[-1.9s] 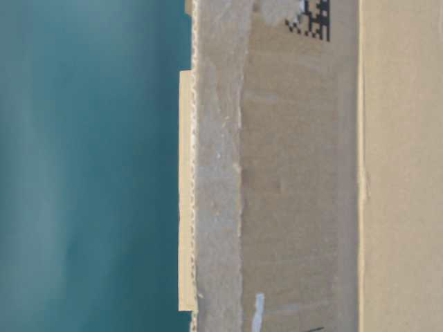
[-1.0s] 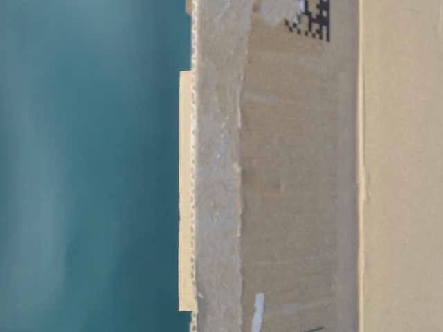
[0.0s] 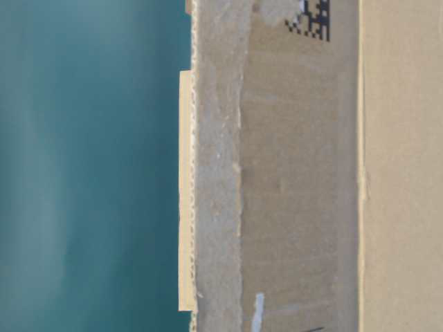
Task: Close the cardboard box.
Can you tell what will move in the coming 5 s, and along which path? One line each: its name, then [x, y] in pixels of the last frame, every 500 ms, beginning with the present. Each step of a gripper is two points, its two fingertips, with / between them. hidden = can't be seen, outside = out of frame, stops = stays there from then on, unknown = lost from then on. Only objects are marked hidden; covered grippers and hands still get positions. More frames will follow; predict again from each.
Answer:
left gripper: outside outside outside outside [244, 195]/[246, 198] [242, 150]/[245, 153] [271, 143]/[274, 146] [274, 144]/[277, 147] stops
right gripper: outside [239, 45]/[242, 41] [253, 65]/[256, 62] [266, 86]/[270, 83] [280, 107]/[284, 104] [280, 107]/[284, 104] [280, 107]/[284, 104] [278, 106]/[282, 103] outside outside outside

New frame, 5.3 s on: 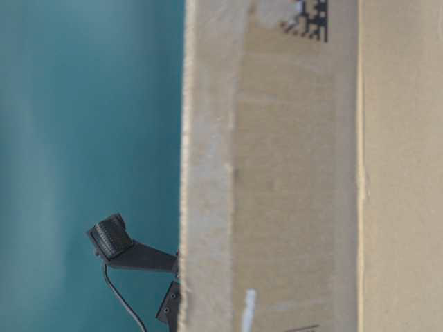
cardboard box: [312, 166] [322, 166] [343, 167] [334, 167] [331, 167] [331, 167] [331, 167] [331, 167] [327, 168] [323, 168] [347, 167]
left gripper: [276, 145]/[278, 148] [276, 145]/[278, 148] [275, 145]/[278, 148] [269, 152]/[273, 154] [179, 168]/[185, 171] [170, 178]/[174, 181] [194, 186]/[197, 189] [221, 195]/[224, 198] [214, 199]/[217, 202] [207, 207]/[209, 211] [255, 225]/[257, 230]
right gripper: outside [246, 40]/[254, 37] [309, 49]/[317, 46] [309, 49]/[317, 46] [309, 50]/[317, 46] [309, 50]/[317, 46] [308, 51]/[316, 47] [307, 52]/[315, 48] [304, 54]/[312, 51] [303, 56]/[310, 52] [299, 58]/[307, 55]

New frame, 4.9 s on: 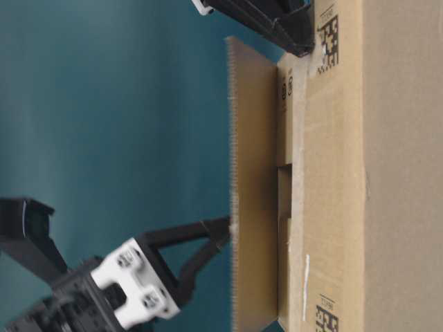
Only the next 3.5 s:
cardboard box: [339, 167] [358, 167] stops
left gripper: [239, 219]/[241, 223] [285, 239]/[287, 245] [293, 249]/[296, 255] [293, 267]/[297, 272] [292, 290]/[297, 296] [295, 300]/[301, 305] [301, 293]/[307, 297] [301, 291]/[307, 296]
right gripper: [301, 57]/[309, 53] [292, 65]/[299, 61] [290, 74]/[298, 71] [292, 79]/[300, 75] stops

